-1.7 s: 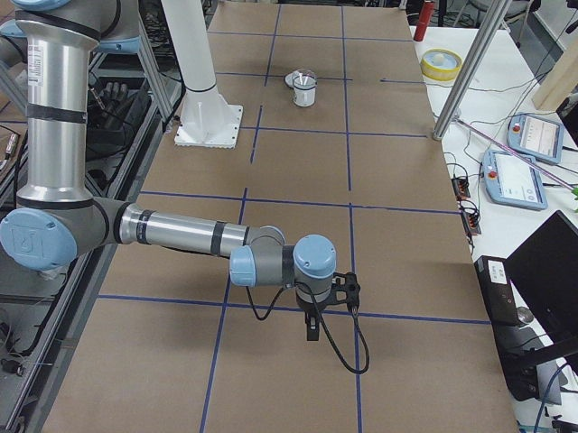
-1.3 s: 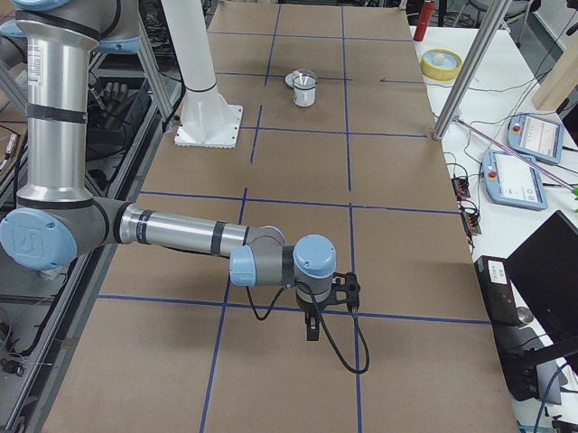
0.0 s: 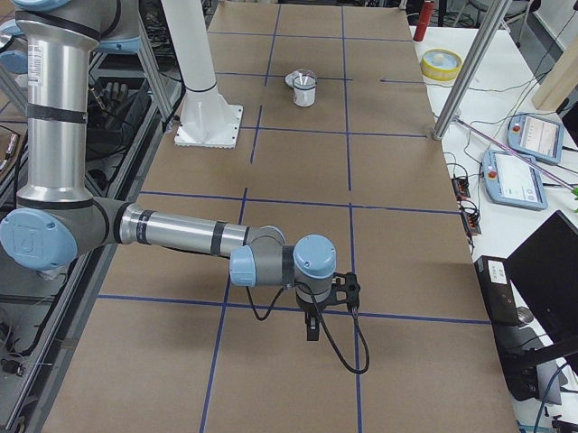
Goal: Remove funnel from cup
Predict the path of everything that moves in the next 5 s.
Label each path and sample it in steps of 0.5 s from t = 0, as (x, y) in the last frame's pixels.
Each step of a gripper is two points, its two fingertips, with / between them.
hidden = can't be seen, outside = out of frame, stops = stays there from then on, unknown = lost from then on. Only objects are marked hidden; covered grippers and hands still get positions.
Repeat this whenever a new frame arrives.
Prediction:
clear glass funnel: (305, 78) (305, 78) (305, 78) (305, 78) (305, 79) (305, 79) (308, 79) (327, 75) (345, 72) (364, 80) (374, 87)
robot's left gripper: outside (344, 35)/(341, 40) (326, 62)/(326, 72) (310, 77)/(309, 90) (305, 84)/(304, 96) (304, 91)/(304, 92) (303, 80)/(303, 81) (319, 64)/(320, 64) (357, 67)/(357, 67) (376, 77)/(377, 77) (378, 84)/(379, 83)

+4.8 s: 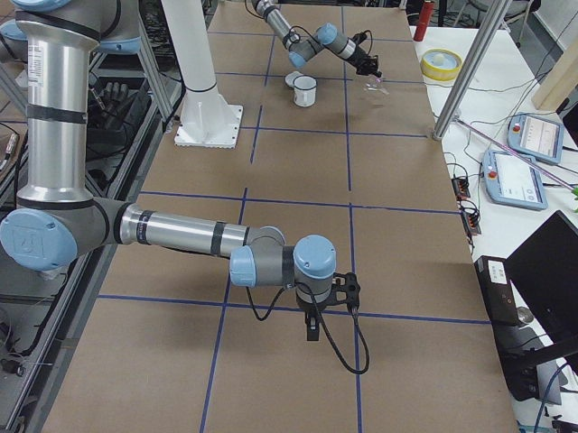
robot's left gripper: (379, 81)/(379, 81) (376, 86)/(380, 84) (368, 80)/(378, 76) (347, 60)/(349, 63) (331, 45)/(326, 51) (314, 55)/(310, 63) (301, 68)/(297, 77) (298, 72)/(295, 80) (298, 74)/(295, 82) stops

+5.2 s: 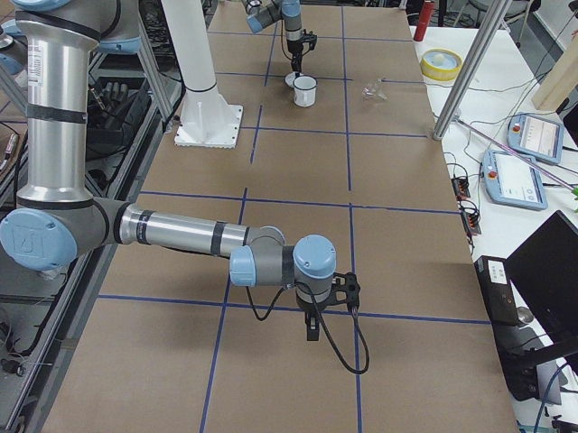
white cup lid: (295, 79) (295, 79) (295, 79) (299, 75) (303, 71) (307, 68) (305, 72) (302, 76) stops
robot's left gripper: (299, 77)/(297, 82) (299, 77)/(297, 81) (298, 76)/(297, 80) (301, 64)/(300, 68) (308, 58)/(307, 62) (310, 67)/(309, 71) (308, 71)/(308, 75) (305, 74)/(305, 78) stops

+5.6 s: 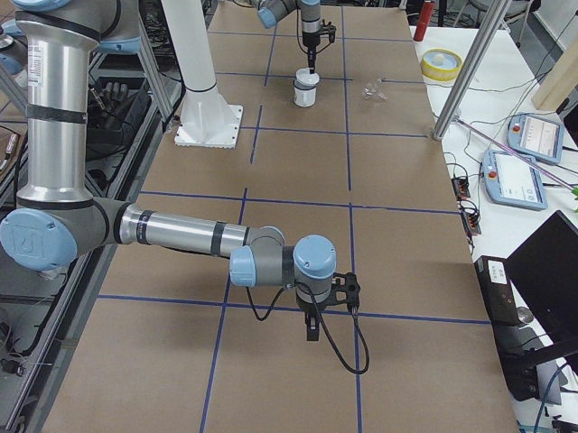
robot's left gripper: (313, 74)/(312, 78) (313, 74)/(312, 78) (312, 74)/(312, 78) (312, 75)/(311, 79) (312, 75)/(311, 79) (312, 71)/(311, 79) (318, 64)/(313, 74) (338, 27)/(330, 36) outside/(325, 5) outside outside

